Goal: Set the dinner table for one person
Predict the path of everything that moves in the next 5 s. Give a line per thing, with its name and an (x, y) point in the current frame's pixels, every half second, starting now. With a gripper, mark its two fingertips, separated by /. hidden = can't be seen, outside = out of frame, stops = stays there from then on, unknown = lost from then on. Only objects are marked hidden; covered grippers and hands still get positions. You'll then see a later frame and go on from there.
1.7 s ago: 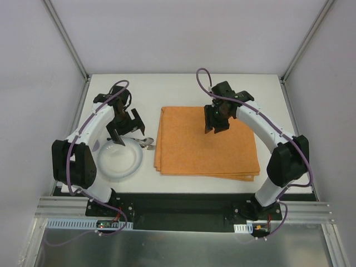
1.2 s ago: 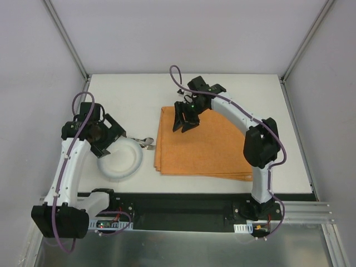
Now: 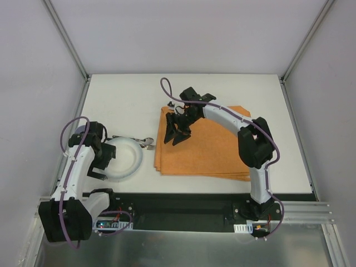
white plate: (120, 158) (125, 153) (132, 147) (140, 141) (141, 140) (142, 139) (143, 137) (145, 134) (145, 131) (144, 129) (144, 121)
silver spoon: (135, 140) hidden hidden hidden hidden hidden (140, 123) (140, 121) (140, 120) (140, 120) hidden
gold knife with dark handle: (125, 141) (126, 137) (128, 133) (130, 129) hidden hidden hidden (131, 126) (131, 126) hidden hidden
robot's left gripper: (105, 178)/(113, 159) (119, 170)/(128, 153) (129, 151)/(130, 151) (149, 131)/(150, 131) (138, 129)/(149, 117) (120, 144)/(130, 130) (126, 148)/(135, 136) (128, 142)/(129, 141) (128, 137)/(129, 136) (127, 134)/(128, 132) (126, 126)/(128, 124)
robot's right gripper: (165, 143)/(173, 145) (160, 143)/(167, 145) (160, 143)/(168, 144) (161, 143)/(169, 144) (163, 141)/(171, 142) (162, 138)/(170, 140) (159, 135)/(166, 138) (164, 133)/(164, 133) (164, 132)/(165, 132) (164, 132)/(164, 132) (164, 125)/(164, 125)

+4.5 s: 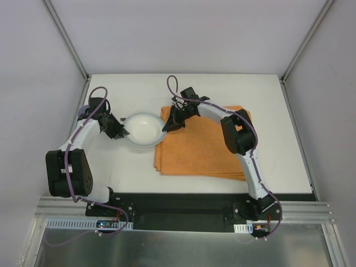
white plate: (144, 130) (144, 122) (153, 116) (165, 118) (181, 125) (203, 129) (203, 131) (200, 132) stops
orange cloth placemat: (206, 142) (206, 142) (206, 142) (206, 142) (210, 142) (221, 145) stops
robot's left gripper: (127, 134)/(128, 133) (126, 126)/(128, 125) (135, 119)/(137, 117) (148, 122)/(150, 120) (166, 125)/(169, 124) (186, 128)/(187, 128) (181, 137)/(184, 136) (165, 141)/(182, 135) (177, 128)/(181, 127) (172, 154)/(173, 154) (181, 162)/(182, 162)
robot's right gripper: (164, 132)/(164, 132) (163, 125)/(164, 125) (173, 119)/(173, 119) (186, 123)/(187, 123) (197, 134)/(197, 134) (204, 135)/(204, 135) (204, 136)/(204, 136) (205, 137)/(205, 137) (229, 134)/(229, 134) stops

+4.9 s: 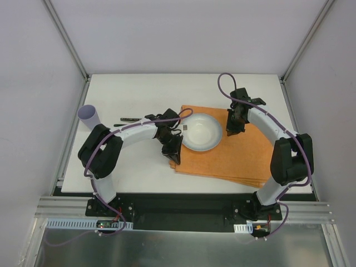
white plate: (200, 132) (195, 131) (189, 131) (184, 131) (180, 132) (177, 132) stops
orange cloth placemat: (223, 145) (217, 148) (211, 150) (204, 152) (203, 149) (201, 145) stops
robot's left gripper: (180, 163)/(180, 163) (181, 161)/(181, 161) (177, 160)/(177, 160) (152, 152)/(152, 152) (148, 160)/(148, 160) (151, 165)/(152, 165) (154, 164)/(154, 163) (144, 149)/(156, 144) (148, 131)/(158, 126) (139, 130)/(144, 121) (149, 127)/(152, 117)
robot's right gripper: (229, 135)/(229, 135) (227, 136)/(227, 136) (228, 137)/(228, 137) (228, 139)/(228, 139) (229, 146)/(229, 146) (232, 138)/(232, 138) (228, 127)/(228, 127) (226, 126)/(227, 126) (202, 116)/(209, 119) (197, 120)/(202, 124) (193, 121)/(199, 125)

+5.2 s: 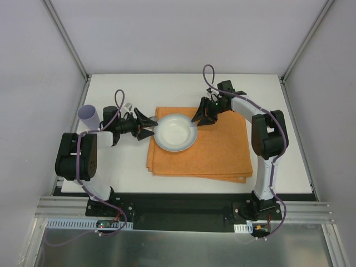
white plate: (175, 132) (175, 132) (175, 132) (175, 132) (175, 131) (175, 129) (179, 127) (185, 128) (191, 135) (196, 141) (199, 142)
robot's left gripper: (154, 131)/(157, 122) (153, 136)/(157, 127) (154, 136)/(157, 128) (157, 131)/(159, 125) (158, 128)/(158, 128) (158, 128)/(158, 127) (162, 123)/(162, 123) (168, 124)/(168, 123) (174, 131)/(174, 131) (180, 138)/(180, 138) (186, 135)/(186, 135)
robot's right gripper: (193, 121)/(198, 125) (194, 125)/(199, 129) (194, 127)/(199, 130) (192, 127)/(197, 130) (195, 129)/(196, 129) (195, 129)/(196, 129) (198, 128)/(199, 128) (206, 126)/(206, 126) (212, 136)/(213, 136) (218, 142)/(219, 142) (212, 136)/(212, 136)

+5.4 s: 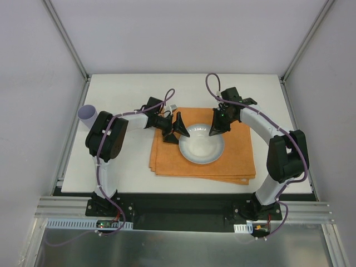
white plate: (201, 144) (201, 144) (201, 144) (201, 144) (201, 144) (201, 144) (201, 144) (201, 144) (200, 144) (196, 144) (184, 145)
orange cloth placemat: (203, 144) (203, 144) (203, 144) (203, 144) (203, 144) (203, 144) (203, 144) (203, 144) (202, 144) (198, 145) (186, 145)
silver spoon: hidden hidden (139, 120) (139, 120) (139, 120) (139, 120) (139, 120) (139, 120) (138, 120) (135, 120) (126, 120)
silver fork: hidden hidden hidden hidden (137, 123) (137, 123) (137, 123) (137, 123) (137, 123) (135, 123) (126, 124)
gold knife with dark handle: hidden hidden hidden hidden hidden (131, 126) (131, 126) (131, 126) (130, 126) (128, 126) (118, 126)
robot's left gripper: (181, 142)/(190, 135) (173, 141)/(184, 132) (167, 150)/(175, 144) (170, 150)/(173, 148) (163, 154)/(163, 153) (154, 155)/(154, 155) (147, 151)/(147, 151) (167, 121)/(168, 121) (163, 141)/(163, 141) (154, 144)/(154, 144) (142, 145)/(143, 145)
robot's right gripper: (210, 134)/(210, 134) (222, 131)/(222, 131) (233, 152)/(233, 152) (227, 151)/(227, 151) (225, 148)/(226, 148) (226, 147)/(226, 147) (227, 139)/(227, 139) (227, 136)/(228, 136) (230, 142)/(230, 142) stops

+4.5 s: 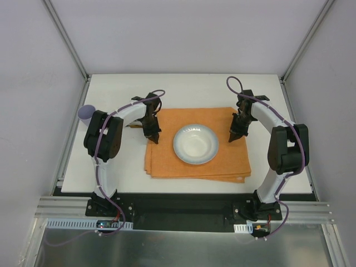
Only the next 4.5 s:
white plate: (196, 144) (184, 145) (185, 145) (188, 145) (189, 145) (190, 144) stops
orange cloth placemat: (197, 145) (186, 145) (187, 145) (189, 145) (191, 145) (192, 145) stops
silver spoon: (135, 120) (126, 120) stops
silver fork: (135, 123) (126, 124) (124, 125) stops
gold knife with dark handle: (128, 126) (118, 126) (116, 126) (115, 126) hidden hidden hidden hidden hidden hidden
robot's left gripper: (154, 144)/(154, 144) (142, 145)/(143, 145) (146, 145)/(147, 144) (151, 146)/(151, 146) (152, 145)/(153, 145) (153, 142)/(154, 142) (153, 139)/(154, 138) (154, 139)/(155, 139) (156, 140)/(157, 140) (156, 140)/(157, 140)
robot's right gripper: (230, 141)/(230, 141) (230, 141)/(230, 141) (225, 142)/(225, 142) (215, 145)/(216, 145) (217, 146)/(217, 146) (217, 147)/(217, 147) (217, 145)/(217, 145) (216, 139)/(216, 139) (229, 133)/(229, 133) (229, 133)/(229, 133)

